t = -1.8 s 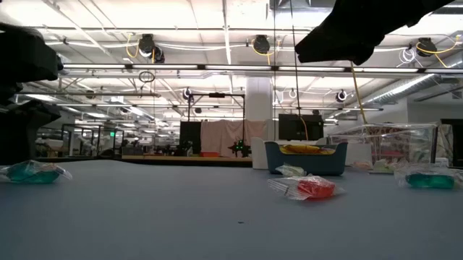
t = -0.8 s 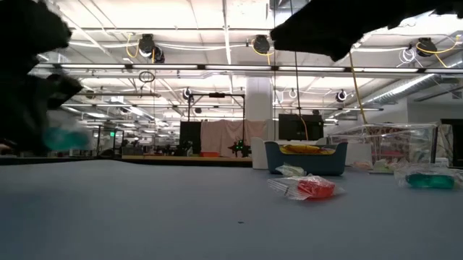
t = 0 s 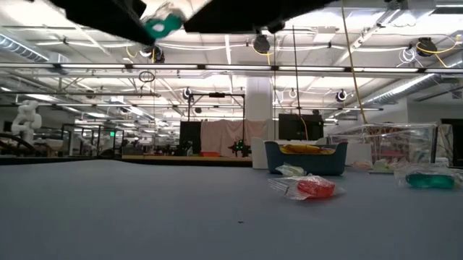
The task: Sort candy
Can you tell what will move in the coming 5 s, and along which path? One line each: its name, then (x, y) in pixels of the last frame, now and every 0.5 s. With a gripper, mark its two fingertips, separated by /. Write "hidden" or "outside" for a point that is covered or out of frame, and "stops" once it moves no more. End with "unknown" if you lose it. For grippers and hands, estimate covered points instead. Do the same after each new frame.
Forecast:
teal wrapped candy: (163, 24) (174, 25) (173, 24) (172, 23) hidden hidden hidden hidden hidden hidden hidden
robot's left gripper: (153, 42)/(151, 41) (166, 40)/(164, 39) (166, 40)/(164, 39) (168, 43)/(161, 37) (164, 32)/(148, 18) stops
robot's right gripper: (188, 29)/(200, 31) (168, 14)/(186, 28) (166, 9)/(174, 18) (171, 24)/(175, 28) (213, 5)/(215, 9) outside outside outside outside outside outside

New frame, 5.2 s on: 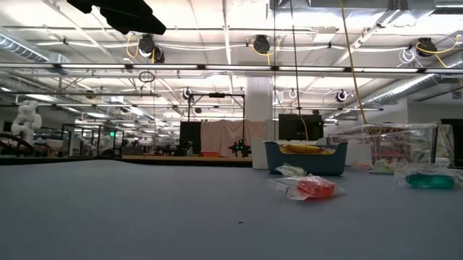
teal wrapped candy: hidden hidden (346, 68) (359, 84) (364, 116) (370, 144) (378, 168) stops
robot's left gripper: (164, 30)/(150, 15) (163, 32)/(149, 16) (164, 30)/(149, 14) (104, 55)/(73, 34) (54, 39)/outside (46, 56)/outside (21, 85)/outside outside outside outside outside
robot's right gripper: outside outside/(318, 3) (343, 64)/(345, 63) (355, 84)/(358, 82) (360, 126)/(364, 125) (362, 137)/(368, 136) (347, 99)/(355, 103) (351, 35)/(348, 50) (358, 48)/(345, 64) stops

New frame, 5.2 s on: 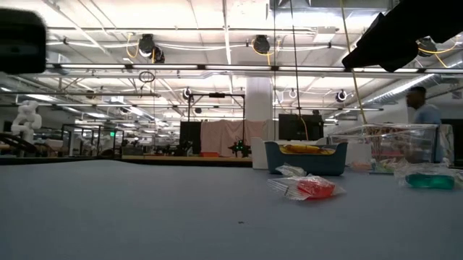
green and orange wrapped gummy: hidden (4, 181) (1, 181) (1, 183) (2, 191) (4, 191) (30, 170) (112, 96) (190, 32) (179, 14) (178, 18)
robot's left gripper: outside (58, 112)/outside (44, 157)/outside (25, 166)/outside (10, 195)/outside (29, 187)/outside (50, 170)/outside (125, 101)/(100, 109) (184, 45)/(172, 44) (185, 31)/(171, 23) (180, 35)/(165, 28)
robot's right gripper: (358, 48)/(345, 64) (355, 48)/(343, 63) (352, 45)/(340, 61) (352, 42)/(339, 59) (352, 43)/(339, 59) (352, 43)/(339, 59) (351, 41)/(339, 58) outside/(324, 24) (262, 22)/(256, 20) (196, 21)/outside (197, 11)/outside

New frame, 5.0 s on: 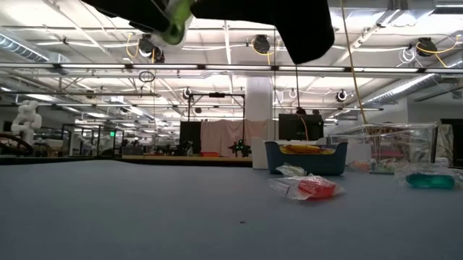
green and orange wrapped gummy: (178, 18) (188, 20) (199, 21) (207, 1) hidden hidden hidden hidden hidden hidden (356, 42)
robot's left gripper: (180, 35)/(165, 28) (178, 35)/(163, 26) (179, 33)/(164, 24) (184, 7)/outside (189, 1)/outside (196, 5)/outside (196, 5)/outside (210, 11)/outside (214, 11)/outside (243, 49)/(238, 40) (256, 99)/(255, 93)
robot's right gripper: (197, 11)/outside (179, 39)/(183, 18) (177, 36)/(178, 30) outside outside outside outside outside outside outside (352, 33)/(353, 33)

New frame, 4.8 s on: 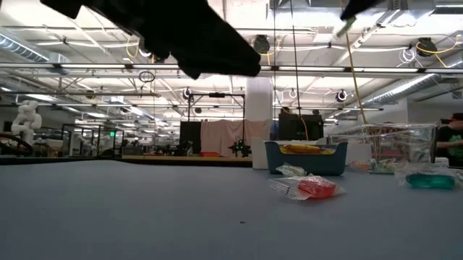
green and orange wrapped gummy: (347, 26) (371, 67) (378, 111) (379, 131) (384, 157) (386, 164) (386, 164) (386, 164) hidden hidden (386, 164)
red wrapped candy: (311, 188) (311, 188) (311, 188) (311, 188) (311, 188) (311, 188) (311, 188) (311, 188) (312, 187) (313, 187) (312, 154)
robot's left gripper: (257, 70)/(255, 62) (255, 114)/(254, 106) (258, 116)/(258, 104) (253, 144)/(250, 139) (249, 144)/(239, 135) (264, 115)/(258, 96) (251, 141)/(242, 134) (242, 152)/(232, 148) stops
robot's right gripper: (342, 18)/(343, 18) (366, 62)/(368, 61) (371, 109)/(372, 108) (375, 127)/(377, 126) (365, 114)/(376, 112) (353, 52)/(351, 63) (377, 123)/(360, 122) (338, 159)/(324, 158) (321, 187)/(299, 181) (326, 189)/(310, 188) (320, 163)/(311, 165)

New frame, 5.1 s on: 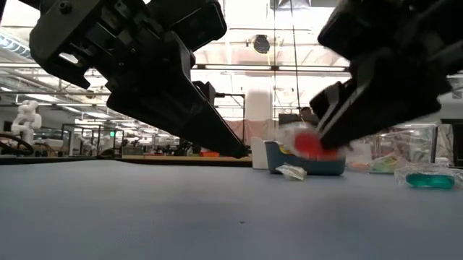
red wrapped candy: (312, 144) (323, 16) hidden hidden hidden hidden hidden hidden (310, 19) (350, 71) (356, 100)
robot's left gripper: (241, 153)/(232, 151) (249, 111)/(240, 99) (247, 19)/outside (229, 25)/(226, 10) (227, 28)/(224, 14) (228, 26)/(224, 12) (228, 27)/(225, 12) (228, 27)/(225, 12) (230, 31)/(229, 15) (246, 51)/(251, 37) (250, 91)/(260, 89)
robot's right gripper: (318, 146)/(310, 149) (324, 15)/(314, 26) outside outside outside outside outside outside (314, 18)/(317, 19) (352, 69)/(356, 68) (359, 98)/(363, 97)

